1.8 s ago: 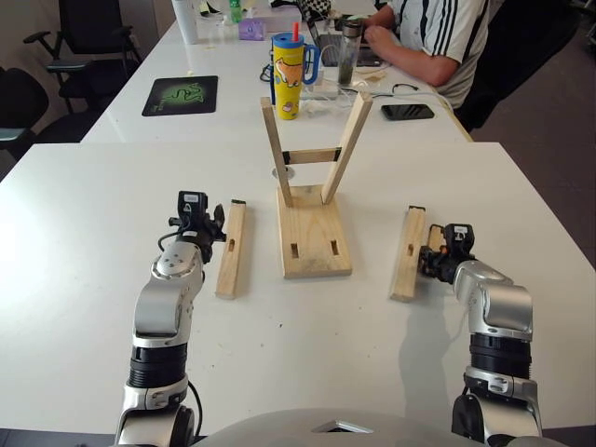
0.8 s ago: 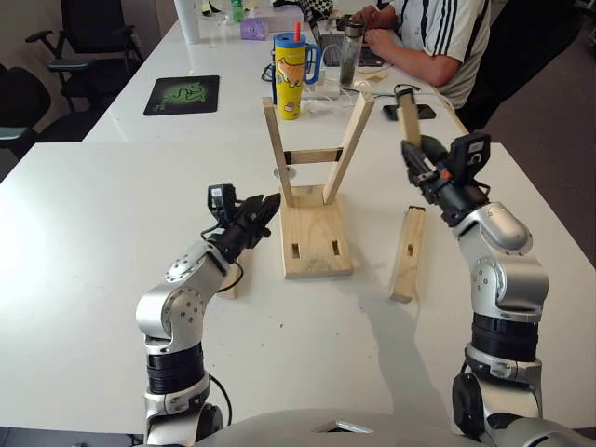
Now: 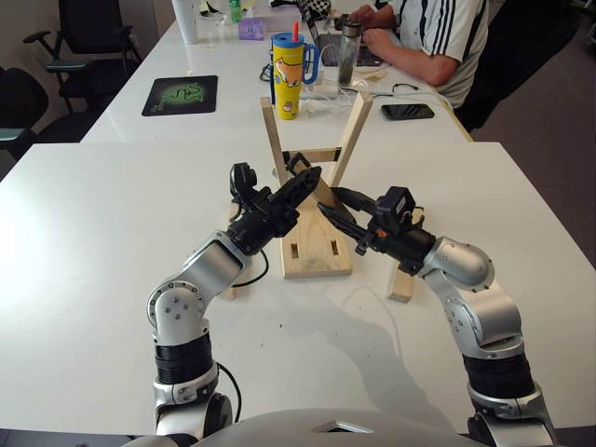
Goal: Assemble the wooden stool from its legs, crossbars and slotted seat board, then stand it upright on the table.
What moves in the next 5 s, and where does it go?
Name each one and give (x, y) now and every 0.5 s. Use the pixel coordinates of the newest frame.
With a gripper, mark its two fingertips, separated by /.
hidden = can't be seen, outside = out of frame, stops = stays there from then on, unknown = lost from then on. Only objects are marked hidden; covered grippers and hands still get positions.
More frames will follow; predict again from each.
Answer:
short wooden crossbar: (321, 189) (321, 191) (244, 207) (214, 216) (213, 218) (213, 221) (219, 227) (218, 207) (215, 182) (227, 163) (246, 153)
slotted wooden leg: (231, 249) (231, 249) (231, 249) (231, 249) (231, 249) (230, 249) (230, 252) (228, 257) (225, 262) stops
left gripper: (309, 169)/(321, 167) (308, 176)/(317, 174) (232, 195)/(241, 192) (201, 206)/(211, 203) (201, 208)/(212, 205) (203, 211)/(212, 209) (210, 218)/(221, 215) (211, 202)/(222, 199) (209, 180)/(221, 177) (221, 165)/(234, 160) (238, 156)/(254, 149)
right gripper: (317, 203)/(332, 188) (316, 204)/(331, 190) (348, 179)/(368, 168) (359, 183)/(379, 176) (361, 186)/(381, 180) (362, 186)/(383, 181) (363, 186)/(384, 181) (345, 191)/(363, 183) (321, 198)/(338, 184) (288, 203)/(304, 189) (258, 205)/(274, 194)

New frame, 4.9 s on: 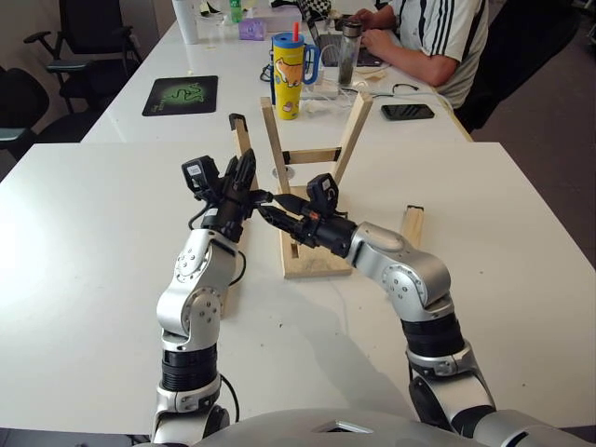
short wooden crossbar: (244, 153) (255, 153) (265, 153) (269, 153) (270, 155) (274, 159) (268, 158) (231, 183) (195, 226) (198, 238) (199, 239)
left gripper: (237, 156)/(251, 149) (246, 156)/(262, 150) (256, 157)/(273, 151) (259, 157)/(276, 152) (261, 159)/(278, 154) (264, 159)/(281, 155) (255, 156)/(270, 150) (219, 180)/(233, 175) (185, 221)/(197, 217) (188, 232)/(200, 229) (190, 234)/(202, 231)
right gripper: (257, 207)/(273, 196) (264, 200)/(277, 189) (271, 194)/(281, 182) (272, 195)/(287, 186) (264, 202)/(278, 192) (273, 197)/(289, 184) (288, 187)/(305, 172) (310, 192)/(328, 180) (337, 203)/(358, 195) stops

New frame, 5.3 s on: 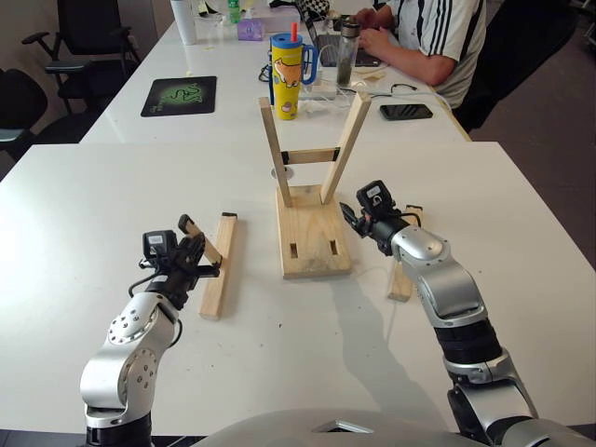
left gripper: (192, 236)/(203, 233) (190, 230)/(201, 226) (190, 226)/(201, 223) (191, 233)/(203, 229) (192, 239)/(204, 236) (194, 246)/(206, 242) (197, 210)/(214, 213) (181, 142)/(201, 144) (185, 164)/(207, 165) (198, 180)/(217, 183) (194, 183)/(211, 186)

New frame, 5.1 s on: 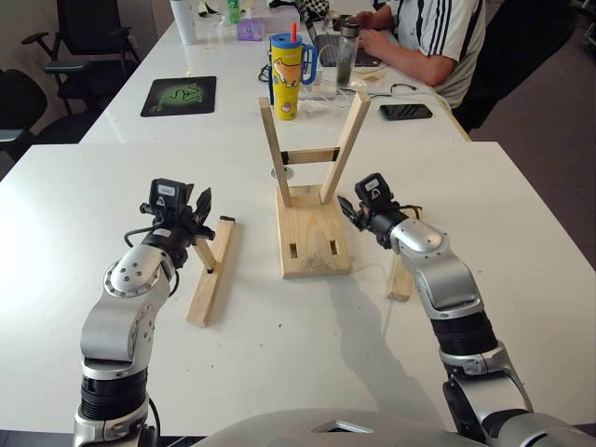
short wooden crossbar: (203, 250) (201, 249) (203, 249) (206, 249) (206, 248) (215, 226) (242, 145) (243, 133) (249, 134) (215, 94) (229, 61)
slotted wooden leg: (211, 270) (211, 270) (212, 270) (213, 269) (216, 268) (227, 250) (250, 191) (246, 182) (255, 179) (247, 130) (279, 97)
wooden seat board with two legs: (315, 194) (315, 194) (315, 194) (315, 194) (315, 194) (318, 194) (334, 194) stops
left gripper: (193, 183)/(210, 187) (170, 138)/(189, 141) (174, 197)/(197, 206) (185, 268)/(212, 285) (196, 284)/(219, 300) (202, 265)/(219, 274) (229, 192)/(243, 194) (229, 183)/(242, 184) (235, 178)/(247, 179) (215, 131)/(226, 129) (233, 120)/(238, 110)
right gripper: (338, 196)/(359, 188) (337, 194)/(359, 187) (339, 196)/(361, 188) (342, 198)/(363, 190) (341, 197)/(362, 188) (332, 187)/(352, 173) (313, 172)/(334, 158) (289, 189)/(303, 166) (268, 200)/(272, 175) (276, 175)/(285, 153) (316, 120)/(331, 96)

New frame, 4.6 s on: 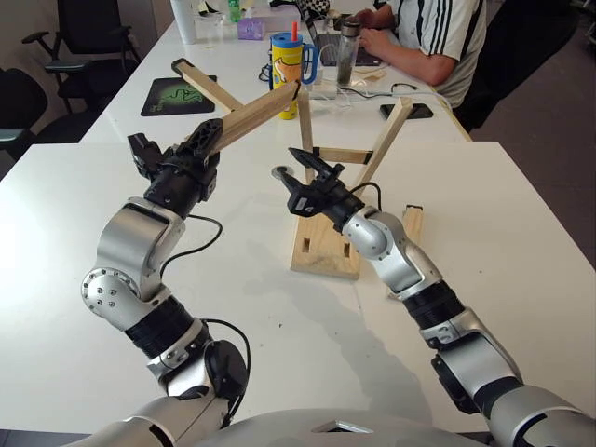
short wooden crossbar: (208, 87) (235, 54) (265, 23) (289, 16) (297, 12) (304, 7) (303, 7) (307, 7) (366, 4) (381, 6) (352, 14)
slotted wooden leg: (246, 120) (288, 92) (330, 63) (346, 56) (349, 53) (349, 48) (348, 49) (352, 48) (392, 35) (405, 38) (385, 60)
left gripper: (211, 122)/(222, 119) (238, 119)/(242, 108) (272, 121)/(274, 104) (292, 117)/(299, 105) (302, 106)/(309, 96) (311, 96)/(318, 86) (310, 97)/(317, 86) (311, 96)/(319, 86) (291, 109)/(311, 106) (282, 109)/(309, 129) (287, 81)/(318, 118)
right gripper: (277, 170)/(288, 148) (326, 108)/(342, 83) (386, 29)/(418, 15) (367, 46)/(385, 13) (336, 75)/(344, 40) (310, 96)/(314, 70) (310, 95)/(311, 67) (312, 93)/(313, 64) (357, 63)/(367, 28) (367, 66)/(378, 26) (341, 91)/(347, 51)

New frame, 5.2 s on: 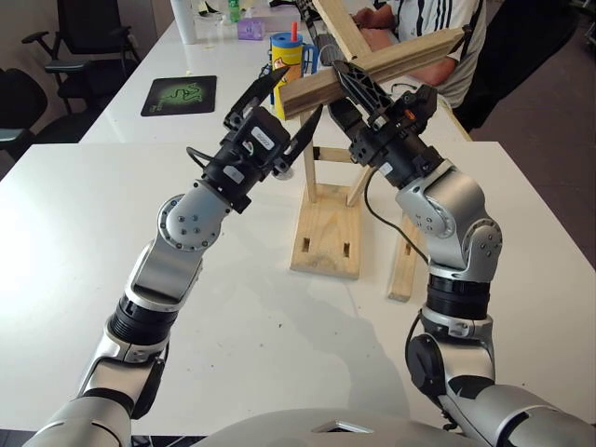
short wooden crossbar: (338, 19) (342, 13) (334, 10) (320, 10) hidden hidden hidden (315, 51) (307, 45) (283, 29) (303, 46)
slotted wooden leg: (374, 71) (380, 60) (377, 53) (349, 42) (307, 21) (273, 4) (270, 3) (306, 8) (317, 11) (281, 3) (312, 11)
left gripper: (290, 66)/(323, 104) (298, 85)/(326, 111) (301, 95)/(325, 112) (291, 76)/(315, 88) (278, 35)/(298, 39) (264, 2)/(282, 0) (252, 1)/(271, 0) (272, 27)/(288, 28) (277, 36)/(293, 37) (252, 5)/(268, 5) (275, 28)/(291, 28)
right gripper: (330, 100)/(333, 61) (339, 98)/(346, 57) (337, 100)/(347, 60) (327, 100)/(341, 64) (327, 95)/(352, 52) (330, 85)/(363, 37) (339, 53)/(378, 11) (305, 36)/(309, 0) (280, 43)/(266, 9) (293, 84)/(304, 43) (300, 72)/(303, 30)

